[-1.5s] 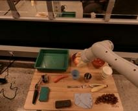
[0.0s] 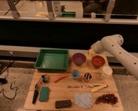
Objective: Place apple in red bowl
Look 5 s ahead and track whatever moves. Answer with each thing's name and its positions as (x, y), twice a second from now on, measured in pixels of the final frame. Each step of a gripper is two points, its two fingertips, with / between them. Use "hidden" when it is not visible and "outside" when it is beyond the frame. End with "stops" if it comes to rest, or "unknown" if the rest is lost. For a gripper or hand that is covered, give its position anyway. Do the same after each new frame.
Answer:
apple: (91, 52) (91, 52) (94, 52) (97, 51) (98, 51) (98, 51) (98, 50) (97, 62) (98, 62) (98, 62) (99, 62)
robot's right gripper: (90, 51)/(90, 49) (91, 50)/(91, 49) (92, 50)/(93, 48) (96, 49)/(97, 48) (96, 50)/(97, 48) (95, 54)/(98, 44) (95, 55)/(99, 42) stops

